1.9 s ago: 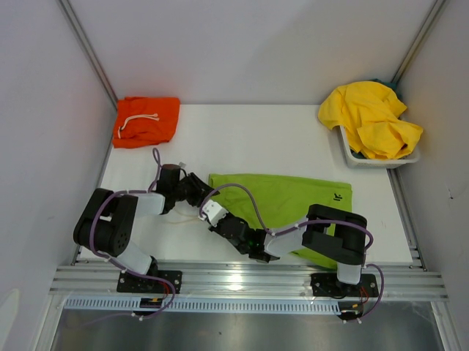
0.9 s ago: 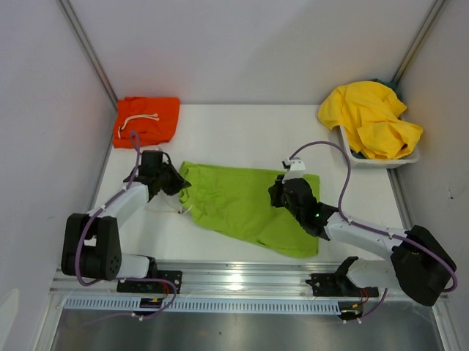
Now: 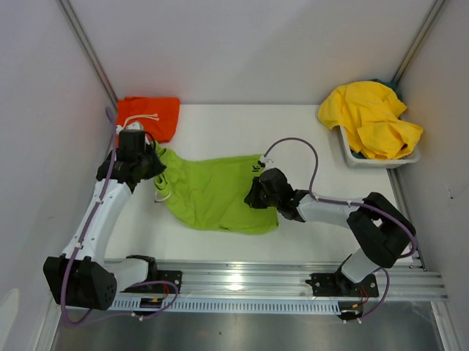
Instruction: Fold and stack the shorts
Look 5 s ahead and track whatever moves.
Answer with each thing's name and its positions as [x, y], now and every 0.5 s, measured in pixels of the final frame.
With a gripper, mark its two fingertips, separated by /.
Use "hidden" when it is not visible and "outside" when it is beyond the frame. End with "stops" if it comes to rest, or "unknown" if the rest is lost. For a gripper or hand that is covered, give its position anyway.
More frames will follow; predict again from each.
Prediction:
lime green shorts: [218, 192] [215, 193] [216, 199] [220, 202] [227, 201] [229, 198] [232, 196] [232, 201] [229, 204] stops
robot's left gripper: [163, 167]/[163, 167] [174, 161]/[174, 161] [185, 162]/[185, 162] [196, 163]/[196, 163] [221, 167]/[221, 167] [230, 174]/[230, 174] [239, 172]/[239, 172] [245, 181]/[245, 181] [243, 190]/[251, 192] [247, 187]/[271, 191] [217, 183]/[240, 181]
robot's right gripper: [245, 200]/[245, 200] [233, 204]/[233, 204] [224, 210]/[224, 210] [247, 190]/[247, 190] [264, 200]/[264, 200] [264, 203]/[264, 203] [260, 201]/[260, 201] [273, 201]/[273, 201] [286, 201]/[286, 201] [287, 203]/[287, 203] [268, 196]/[270, 197]

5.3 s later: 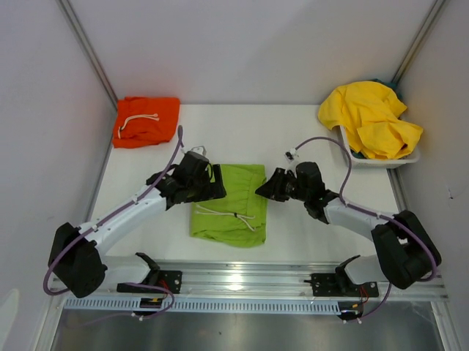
lime green shorts: [229, 204] [232, 203] [234, 202] [235, 201] [235, 200] [236, 199] [241, 192] [262, 187] [273, 188] stops
robot's left gripper: [201, 196]/[224, 193] [187, 196]/[209, 191] [186, 178]/[209, 171] [189, 171]/[210, 163] [182, 177]/[204, 169] [180, 179]/[203, 171] [180, 181]/[202, 173] [182, 181]/[204, 173] [193, 180]/[214, 172] [215, 175]/[235, 172] [220, 173]/[240, 171]
robot's right gripper: [256, 191]/[258, 192] [248, 197]/[254, 199] [242, 196]/[259, 200] [237, 224]/[256, 236] [232, 230]/[246, 247] [225, 219]/[236, 237] [258, 211]/[260, 217] [303, 183]/[303, 183] [292, 183]/[311, 194] [296, 186]/[315, 196] [293, 206]/[310, 218]

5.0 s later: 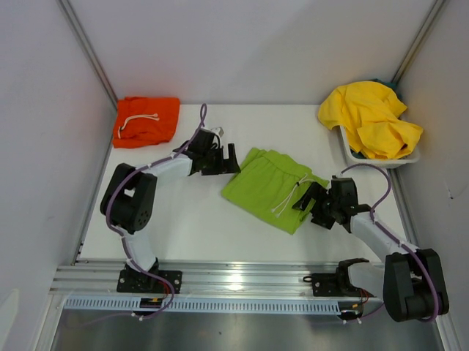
lime green shorts: [273, 189] [273, 189] [272, 187] [271, 185] [264, 176] [238, 152] [209, 128] [193, 112] [177, 111] [191, 119] [212, 126]
robot's left gripper: [220, 173]/[239, 171] [227, 172]/[245, 170] [230, 168]/[249, 165] [240, 168]/[249, 166] [242, 167]/[242, 167] [217, 131]/[217, 131] [192, 110]/[192, 110] [175, 92]/[175, 92] [158, 85]/[158, 85] [161, 104]/[162, 103] [185, 130]/[193, 124]
robot's right gripper: [293, 206]/[311, 219] [292, 198]/[305, 210] [296, 199]/[303, 207] [298, 200]/[300, 202] [293, 191]/[293, 191] [263, 159]/[263, 159] [228, 128]/[228, 128] [217, 114]/[217, 114] [204, 117]/[204, 117] [208, 122]/[208, 122] [240, 125]/[240, 125]

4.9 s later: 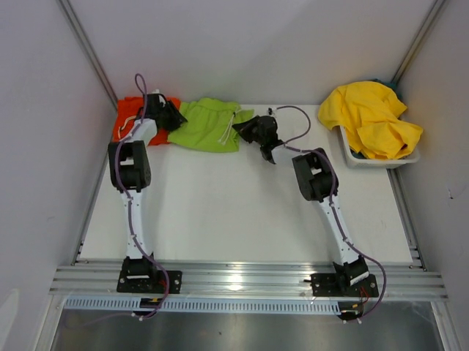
lime green shorts: [208, 126] [220, 128] [220, 130] [220, 130] [220, 130] [220, 130] [222, 130] [223, 132] [224, 132] [224, 132] [217, 129]
robot's left gripper: [181, 126]/[187, 121] [189, 129]/[203, 121] [181, 116]/[197, 107] [181, 125]/[198, 116] [188, 127]/[203, 118] [192, 128]/[201, 122] [199, 128]/[201, 127] stops
robot's right gripper: [233, 127]/[233, 127] [247, 133]/[247, 133] [245, 129]/[259, 139] [242, 126]/[254, 135] [242, 132]/[250, 138] [242, 131]/[248, 136] [243, 136]/[248, 140] [242, 135]/[256, 144] [257, 134]/[271, 144] [246, 135]/[259, 144] [246, 142]/[247, 142]

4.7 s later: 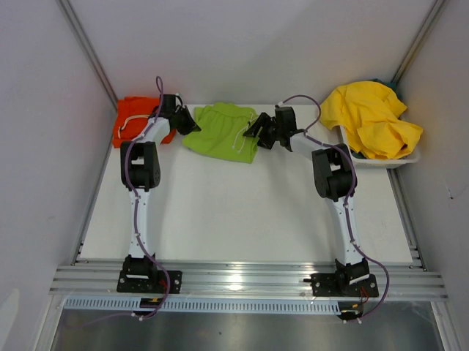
lime green shorts: [224, 132] [213, 127] [198, 123] [181, 118] [164, 117] [161, 118] [159, 118] [152, 121] [143, 124] [138, 126] [137, 126]
robot's left gripper: [201, 130]/[201, 130] [196, 126]/[196, 126] [177, 107]/[177, 107] [155, 99]/[155, 99] [133, 102]/[133, 102] [134, 91]/[134, 91] [133, 93]/[133, 93] [113, 105]/[113, 105] [104, 122]/[114, 107] [101, 124]/[113, 106] [93, 125]/[106, 105]
robot's right gripper: [244, 136]/[254, 143] [243, 140]/[243, 140] [213, 127]/[213, 127] [207, 117]/[209, 128] [215, 114]/[217, 128] [218, 116]/[222, 129] [218, 117]/[223, 130] [220, 117]/[224, 131] [222, 117]/[226, 130] [223, 119]/[228, 132] [225, 124]/[235, 135]

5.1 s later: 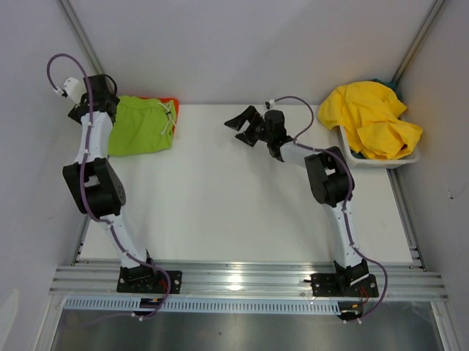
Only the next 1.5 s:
robot's left gripper: [94, 125]/[108, 105] [140, 151]/[157, 134] [148, 178]/[167, 167] [161, 196]/[180, 191]
robot's right gripper: [226, 124]/[236, 135] [250, 131]/[269, 134] [295, 164]/[318, 165] [305, 189]/[328, 191]

